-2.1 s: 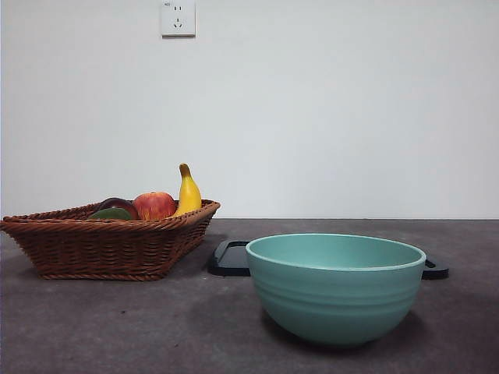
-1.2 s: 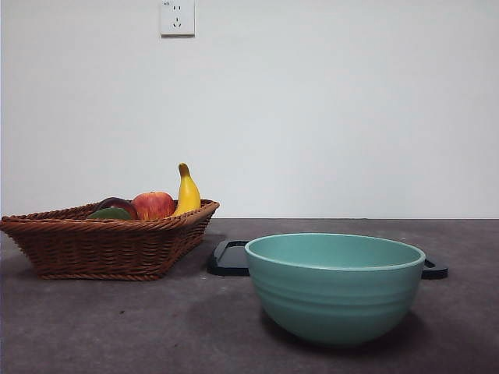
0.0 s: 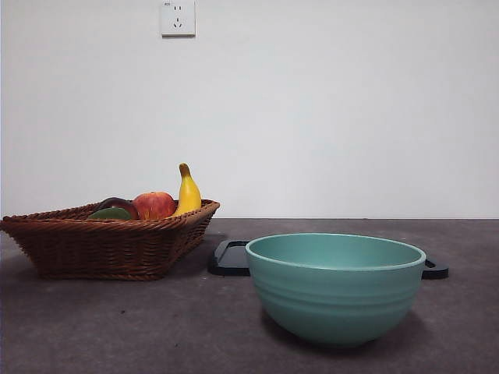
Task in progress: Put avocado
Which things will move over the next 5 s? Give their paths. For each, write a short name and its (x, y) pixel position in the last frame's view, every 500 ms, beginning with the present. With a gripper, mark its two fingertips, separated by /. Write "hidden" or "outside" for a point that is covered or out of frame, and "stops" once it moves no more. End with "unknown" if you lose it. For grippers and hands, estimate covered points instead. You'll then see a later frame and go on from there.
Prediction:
green avocado: (109, 226) (109, 226) (109, 226) (109, 226) (121, 193) (201, 123) (320, 221) (332, 267) (342, 274) stops
left gripper: outside outside (48, 120)/(104, 101) (88, 208)/(139, 207) (102, 204)/(145, 203) (182, 130)/(236, 129) (300, 228)/(366, 230) (313, 271)/(376, 277) (313, 218)/(369, 219) (219, 87)/(263, 63) (108, 54)/(140, 15)

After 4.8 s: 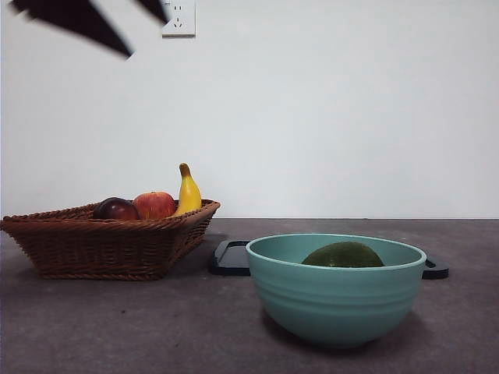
green avocado: (342, 274) (342, 274) (342, 274) (342, 274) hidden (285, 221) (302, 189) (309, 221) (310, 228) stops
teal bowl: (335, 289) (335, 289) (335, 289) (335, 289) (314, 280) (288, 237) (303, 194) (311, 223) (311, 232) stops
left gripper: (130, 56)/(167, 23) (80, 52)/(107, 4) (69, 51)/(94, 0) stops
right gripper: outside (461, 42)/(497, 92) (378, 161)/(419, 181) (337, 239)/(368, 244) (341, 246)/(351, 249) (321, 204)/(328, 207) (333, 171)/(338, 172) (340, 202)/(345, 203) (335, 212)/(347, 213) (337, 185)/(358, 187) (355, 86)/(382, 96)

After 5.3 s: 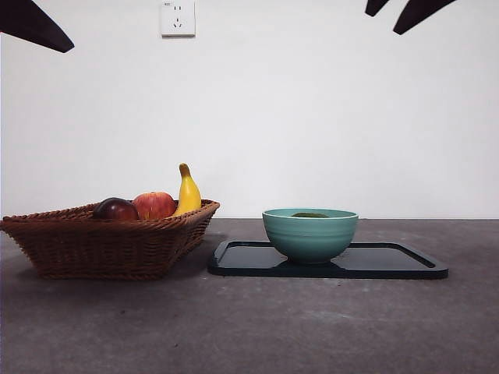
left gripper: (69, 51)/(94, 0) (70, 50)/(93, 0) (79, 25)/(87, 14) (79, 25)/(87, 14) outside outside outside outside outside outside outside
right gripper: (369, 15)/(398, 33) (387, 55)/(415, 79) (398, 64)/(405, 71) (398, 64)/(405, 71) (398, 64)/(405, 71) (398, 64)/(405, 71) (398, 64)/(405, 71) (398, 64)/(405, 71) (398, 64)/(405, 71) (398, 64)/(405, 71) outside

